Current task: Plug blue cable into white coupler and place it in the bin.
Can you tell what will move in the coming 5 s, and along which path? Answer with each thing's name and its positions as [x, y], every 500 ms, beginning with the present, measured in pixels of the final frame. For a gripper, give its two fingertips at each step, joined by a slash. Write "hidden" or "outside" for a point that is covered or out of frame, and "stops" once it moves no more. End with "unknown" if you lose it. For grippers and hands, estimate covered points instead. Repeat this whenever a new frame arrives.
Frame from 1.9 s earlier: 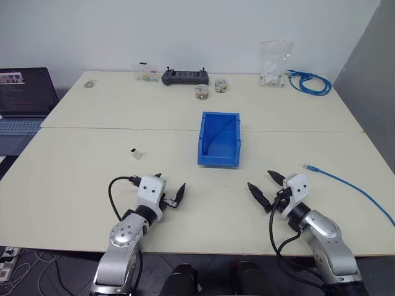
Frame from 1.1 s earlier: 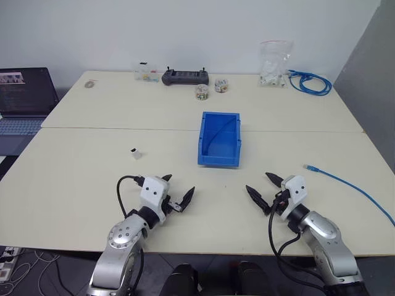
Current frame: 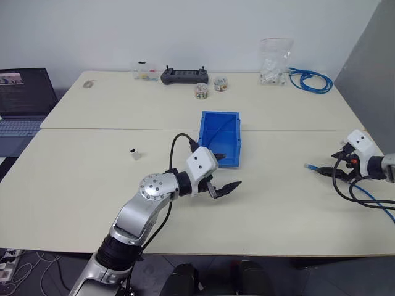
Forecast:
blue ethernet cable: [354, 187] [354, 186] [328, 188] [286, 194] [245, 199] [237, 200] [238, 200] [245, 198] [284, 152] [290, 148] [293, 147]
left gripper: [226, 155]/[242, 181] [232, 160]/[246, 187] [219, 166]/[232, 193] [196, 174]/[207, 200] [174, 182]/[183, 208] [180, 186]/[186, 206] [191, 193]/[192, 204] [201, 198]/[202, 206] [223, 181]/[223, 184] [224, 182]/[224, 187] [224, 183]/[224, 188]
right gripper: [331, 155]/[315, 170] [326, 167]/[319, 175] [297, 173]/[295, 180] [256, 176]/[254, 188] [214, 179]/[214, 196] [221, 187]/[219, 206] [230, 196]/[226, 216] [235, 203]/[231, 226] [237, 202]/[233, 225] [228, 181]/[224, 197] [223, 176]/[221, 184]

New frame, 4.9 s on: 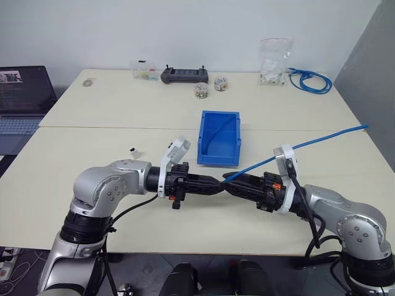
blue ethernet cable: [293, 148] [292, 143] [291, 139] [289, 138] [288, 137] [289, 137] [290, 141] [292, 145] [289, 150] [267, 153] [256, 157]
white coupler: [136, 154] [136, 154] [136, 154] hidden hidden hidden hidden hidden [192, 184] [207, 195] [214, 200]
left gripper: [223, 184]/[223, 188] [225, 182]/[226, 189] [210, 177]/[217, 192] [165, 164]/[186, 174] [136, 157]/[162, 157] [133, 157]/[155, 153] [146, 162]/[163, 161] [159, 166]/[170, 169] [192, 181]/[198, 190] [208, 193]/[212, 203] [215, 197]/[218, 208]
right gripper: [223, 175]/[221, 184] [222, 177]/[221, 183] [225, 172]/[223, 176] [229, 168]/[227, 172] [230, 167]/[228, 171] [230, 168]/[228, 172] [232, 172]/[230, 176] [234, 177]/[232, 181] [233, 183]/[232, 187] [218, 185]/[217, 189] [213, 187]/[212, 192]

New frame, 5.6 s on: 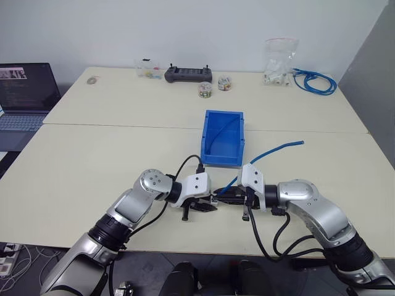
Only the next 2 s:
blue ethernet cable: [253, 161] [244, 161] [236, 159] [231, 158] [250, 138]
white coupler: [214, 200] [213, 202] [212, 203] [211, 205] [210, 190]
left gripper: [215, 197]/[218, 208] [214, 199]/[217, 209] [213, 200]/[216, 210] [212, 202]/[215, 211] [196, 182]/[201, 205]
right gripper: [214, 192]/[213, 197] [212, 192]/[212, 197] [211, 193]/[210, 198] [210, 193]/[209, 199] [209, 176]/[208, 180]

